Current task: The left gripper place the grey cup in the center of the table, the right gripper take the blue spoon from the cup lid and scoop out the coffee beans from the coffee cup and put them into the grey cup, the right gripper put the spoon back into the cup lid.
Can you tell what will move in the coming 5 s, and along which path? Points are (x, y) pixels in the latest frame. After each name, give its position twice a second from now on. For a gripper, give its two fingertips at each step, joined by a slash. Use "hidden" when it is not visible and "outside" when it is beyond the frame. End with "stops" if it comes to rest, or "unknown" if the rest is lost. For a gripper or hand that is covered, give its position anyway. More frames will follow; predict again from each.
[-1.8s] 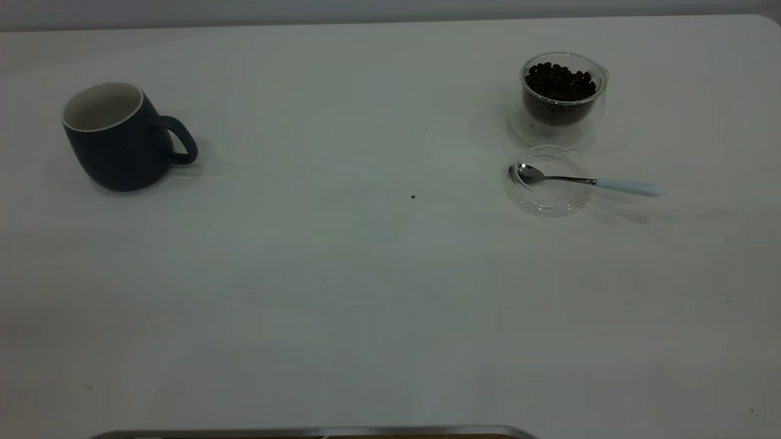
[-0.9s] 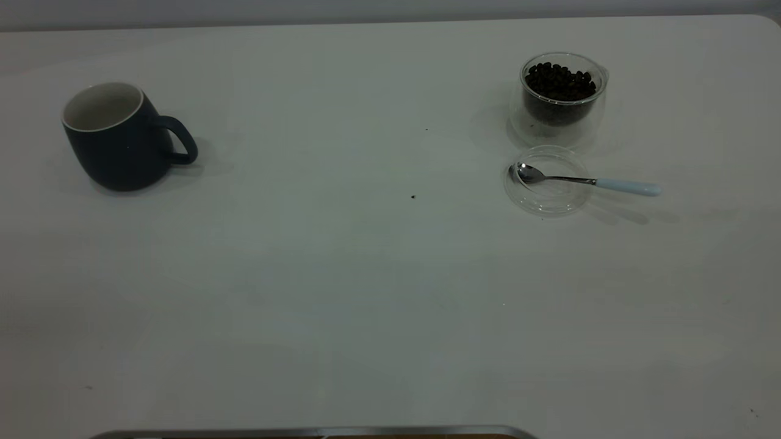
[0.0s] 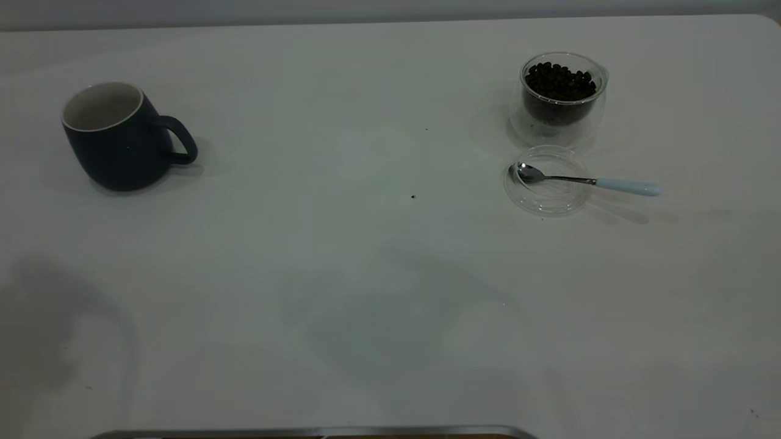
dark grey mug: (123, 137) (123, 137) (123, 137) (123, 137) (143, 135) (234, 130) (336, 125) (349, 124) stops
robot's left gripper: outside outside outside (24, 78)/(20, 117) (70, 100)/(61, 139) (174, 87)/(167, 128) (298, 78)/(294, 123) outside outside outside outside

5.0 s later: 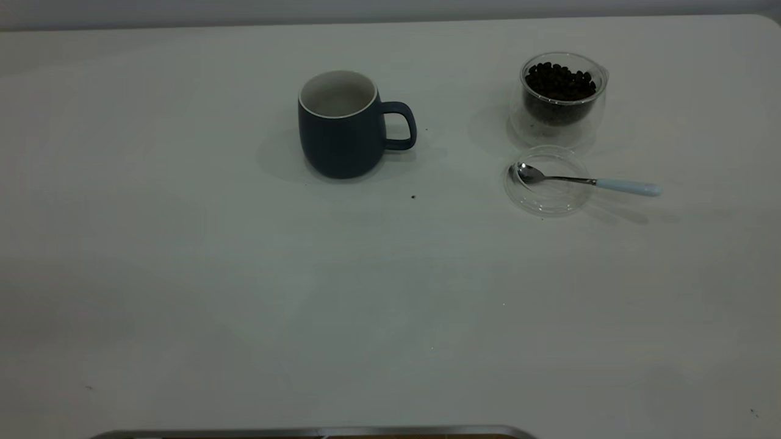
robot's right gripper: outside outside outside outside outside outside outside outside/(729, 38) (688, 73)/(726, 124) (699, 155)/(720, 206) (667, 185)/(678, 233)

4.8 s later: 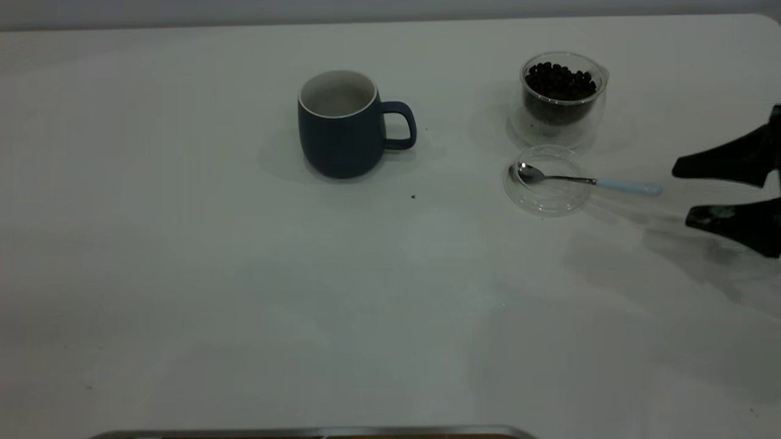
blue-handled spoon: (588, 182) (588, 182) (588, 182) (588, 180) (588, 176) (601, 180) (628, 95) (639, 67) (620, 72) (613, 77) (614, 71)
robot's right gripper: (678, 173)/(690, 221) (653, 176)/(663, 220) (608, 171)/(623, 212) (609, 170)/(619, 197) (612, 173)/(618, 189) (636, 180)/(639, 188) (671, 97)/(672, 105) (662, 70)/(667, 75) (646, 59)/(651, 63) (626, 80)/(630, 85) (642, 65)/(646, 72)

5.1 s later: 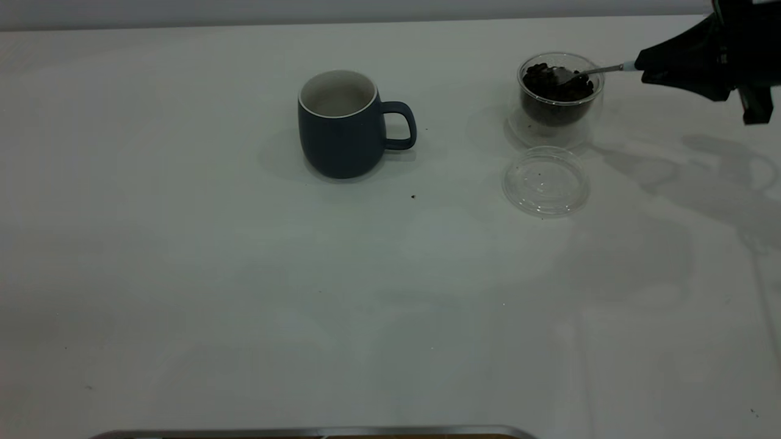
blue-handled spoon: (614, 69) (626, 53) (571, 46) (441, 39) (408, 67) (462, 82) (527, 93) (592, 104) (608, 150) (595, 165) (580, 169)
robot's right gripper: (642, 68)/(645, 76) (660, 55)/(660, 63) (612, 49)/(612, 58) (472, 30)/(474, 39) (428, 61)/(433, 67) (423, 60)/(427, 59) outside (624, 84)/(627, 93) (640, 156)/(643, 164) (627, 163)/(630, 170) (608, 167)/(610, 174)

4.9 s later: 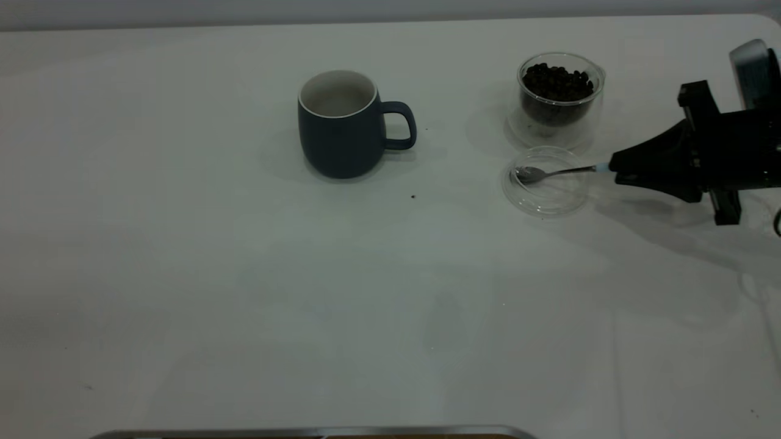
blue-handled spoon: (585, 169) (577, 172) (589, 183) (606, 194) (616, 199) stops
robot's right gripper: (614, 168)/(617, 176) (603, 167)/(607, 178) (619, 146)/(637, 188) (728, 105)/(774, 143) outside outside outside outside outside outside outside

